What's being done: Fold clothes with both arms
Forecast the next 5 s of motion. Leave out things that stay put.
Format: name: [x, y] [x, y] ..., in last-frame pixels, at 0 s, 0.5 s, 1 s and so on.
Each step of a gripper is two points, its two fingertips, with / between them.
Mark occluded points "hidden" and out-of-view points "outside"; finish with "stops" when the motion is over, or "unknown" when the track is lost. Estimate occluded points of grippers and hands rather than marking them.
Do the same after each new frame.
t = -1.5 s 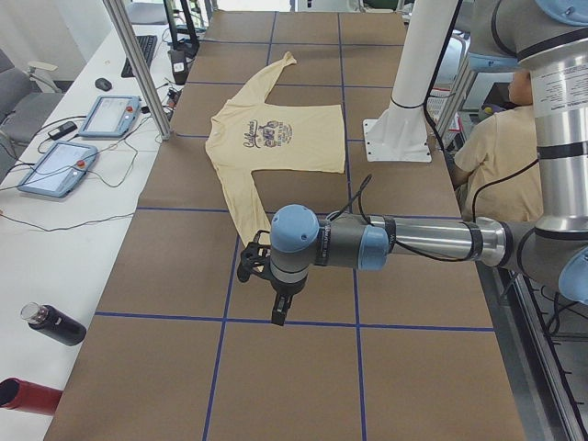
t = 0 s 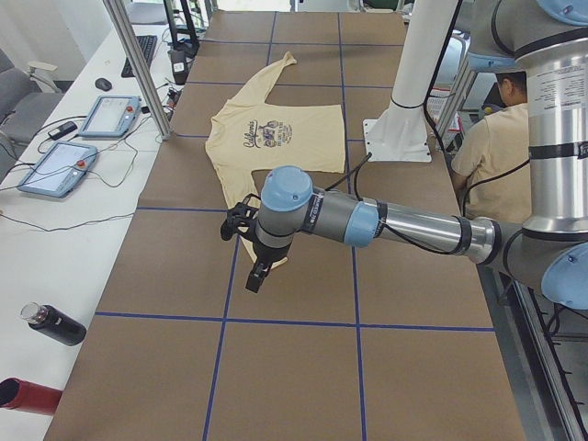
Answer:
robot's left gripper: [255, 287]/[270, 258] [227, 259]/[249, 234] [207, 238]/[234, 217] [207, 236]/[233, 215] [207, 236]/[233, 216] [208, 237]/[234, 216] stops
robot's right gripper: [301, 4]/outside outside [288, 0]/outside [289, 14]/[286, 7] [288, 39]/[285, 32] [286, 52]/[282, 44] [287, 56]/[283, 50] [288, 57]/[285, 52] [289, 56]/[288, 53] [285, 55]/[285, 55] [275, 39]/[275, 39]

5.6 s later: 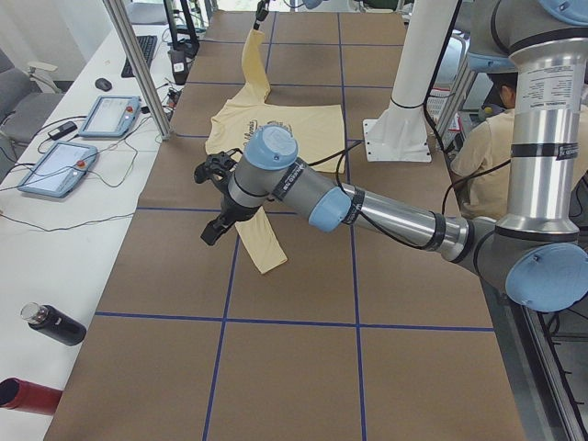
robot's left gripper: [210, 241]/[236, 220] [210, 242]/[236, 221] [211, 244]/[236, 223] [211, 244]/[236, 223] [211, 242]/[236, 221] [223, 229]/[246, 210] [232, 234]/[250, 214] [238, 248]/[252, 227] [245, 260]/[257, 241] [251, 267]/[262, 250] [254, 272]/[262, 258]
robot's right gripper: [255, 30]/[255, 30] [241, 75]/[241, 75] [239, 120]/[239, 120] [238, 138]/[240, 134] [237, 132]/[245, 118] [236, 101]/[241, 88] [259, 57]/[257, 46] [279, 29]/[275, 20] [287, 20]/[283, 11] stops

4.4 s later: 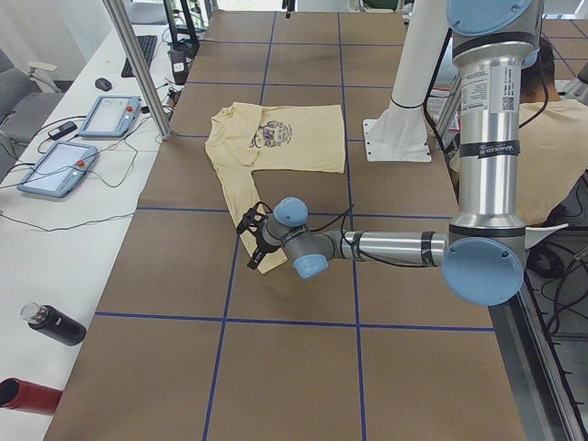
yellow long-sleeved shirt: [264, 151] [264, 151] [264, 151] [264, 151] [264, 151] [264, 151] [265, 149] [266, 146] [267, 144] [269, 140] [269, 139]
robot's left gripper: [251, 265]/[261, 248] [254, 271]/[262, 258] [257, 272]/[265, 259] [260, 273]/[268, 261] [260, 275]/[268, 263] [264, 267]/[264, 267] [267, 245]/[268, 245] [262, 183]/[262, 183] [256, 125]/[256, 125] [251, 96]/[251, 96] [252, 95]/[252, 95]

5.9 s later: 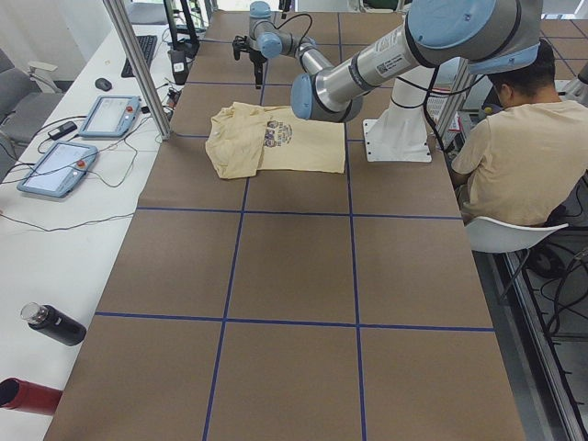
robot's left gripper: [258, 90]/[257, 76] [267, 112]/[270, 97] [293, 139]/[298, 122] [320, 156]/[323, 139] [336, 167]/[336, 152] [336, 171]/[336, 159] [338, 171]/[338, 161] [338, 173]/[338, 164] stops
robot's right gripper: [283, 20]/[280, 12] [289, 35]/[287, 28] [309, 64]/[309, 56] [325, 80]/[324, 71] [328, 82]/[327, 73] stops

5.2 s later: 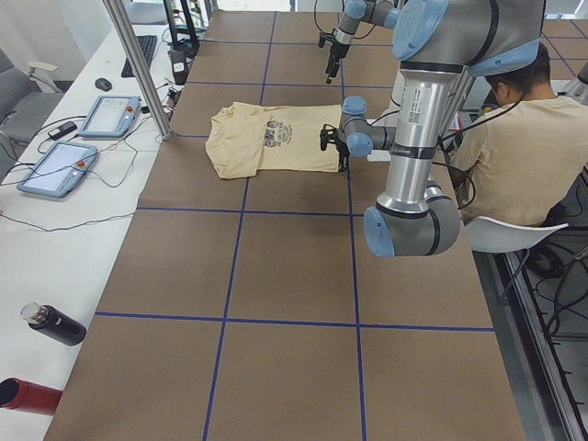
robot's right gripper: [328, 84]/[327, 75] [328, 84]/[327, 75] [328, 84]/[327, 75] [328, 85]/[327, 76] [326, 100]/[325, 89] [334, 107]/[334, 100] [336, 108]/[335, 104] stops

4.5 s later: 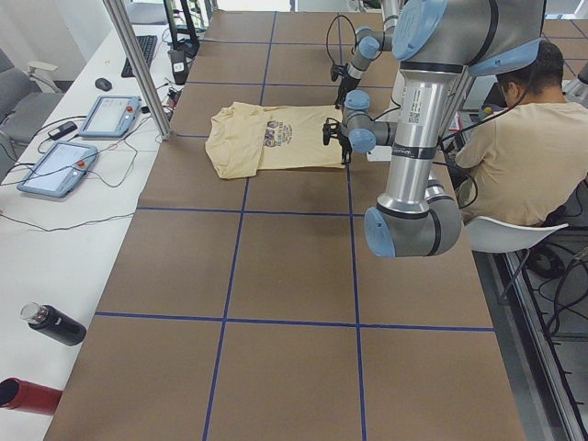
yellow long-sleeved shirt: [270, 139] [270, 139] [283, 137] [297, 135] [302, 137] [296, 142] [290, 143] [286, 144] stops
robot's left gripper: [343, 164]/[343, 164] [343, 164]/[343, 163] [349, 146]/[349, 146] [372, 119]/[372, 118] [363, 125]/[363, 125] [322, 137]/[322, 137] [295, 134]/[295, 134] [274, 151]/[274, 150] [264, 165]/[264, 165] [260, 159]/[264, 149] [278, 168]/[282, 151]
robot's right gripper: [336, 109]/[336, 105] [336, 107]/[336, 107] [339, 94]/[339, 94] [361, 72]/[361, 72] [345, 79]/[345, 79] [307, 85]/[307, 85] [284, 81]/[284, 81] [274, 92]/[274, 92] [265, 103]/[266, 101] [260, 95]/[263, 86] [262, 89]/[265, 78]

